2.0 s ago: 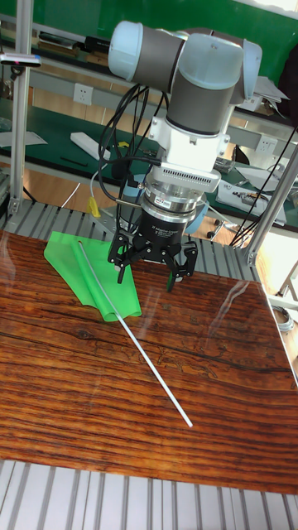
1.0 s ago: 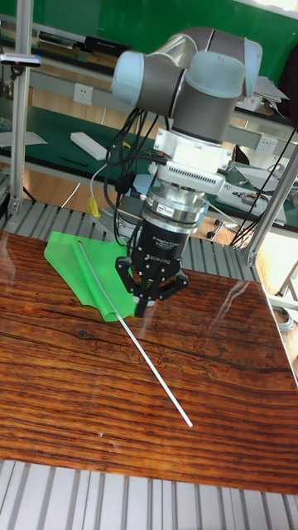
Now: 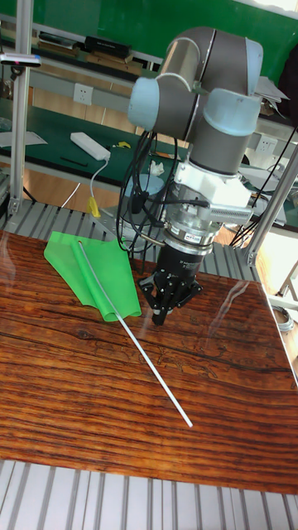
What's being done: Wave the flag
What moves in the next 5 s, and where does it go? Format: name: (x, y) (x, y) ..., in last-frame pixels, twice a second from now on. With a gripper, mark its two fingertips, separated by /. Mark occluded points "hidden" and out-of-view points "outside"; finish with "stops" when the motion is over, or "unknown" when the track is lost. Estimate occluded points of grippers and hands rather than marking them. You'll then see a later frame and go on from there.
black two-finger gripper: (156, 324)/(160, 324) (161, 327)/(166, 327) (167, 331)/(171, 331) (170, 334)/(174, 334) (165, 334)/(169, 334) (159, 335)/(164, 335) (158, 342)/(163, 341) (158, 353)/(166, 352) (158, 365)/(168, 363) (158, 373)/(169, 370) (158, 378)/(169, 376)

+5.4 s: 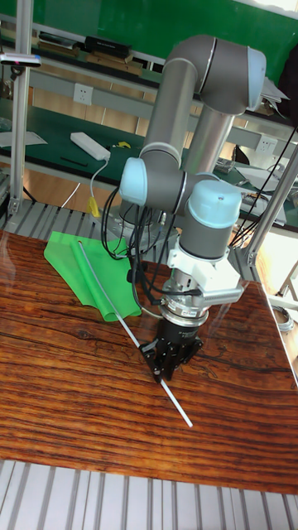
green flag with white pole: (101, 286) (101, 286) (101, 286) (102, 286) (102, 286) (102, 285) (99, 284) (93, 282) (86, 279) (74, 269) (68, 259)
black two-finger gripper: (157, 382)/(168, 380) (158, 385)/(169, 382) (159, 388)/(170, 385) (160, 389)/(169, 387) (159, 389)/(167, 387) (159, 389)/(165, 387) (155, 384)/(160, 383) (146, 375)/(151, 373) (138, 365)/(142, 363) (129, 343)/(133, 341) (124, 325)/(129, 323)

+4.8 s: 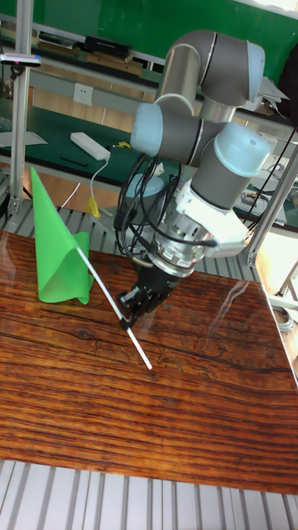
green flag with white pole: (67, 262) (73, 248) (81, 231) (61, 218) (41, 205) (36, 204) (53, 218) (71, 232) (72, 232) (69, 228) (66, 223)
black two-finger gripper: (124, 328)/(128, 326) (126, 315)/(130, 314) (129, 300)/(133, 299) (111, 295)/(115, 293) (94, 290)/(97, 288) (86, 287)/(89, 284) (92, 286)/(96, 284) (98, 285)/(102, 283) (105, 286)/(109, 284) (112, 288)/(116, 287) (118, 290)/(123, 289)

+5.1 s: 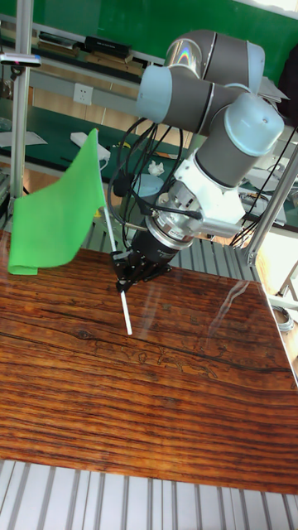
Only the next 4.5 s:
green flag with white pole: (65, 223) (64, 233) (63, 243) (61, 253) (65, 254) (68, 256) (71, 258) (73, 261) (74, 264) (75, 267)
black two-finger gripper: (120, 290)/(124, 289) (120, 303)/(125, 302) (120, 315)/(125, 314) (121, 328)/(126, 326) (126, 335)/(132, 334) (131, 340)/(137, 339) (135, 344)/(141, 343) (138, 347)/(144, 347) (139, 349)/(144, 348) (140, 350)/(145, 350)

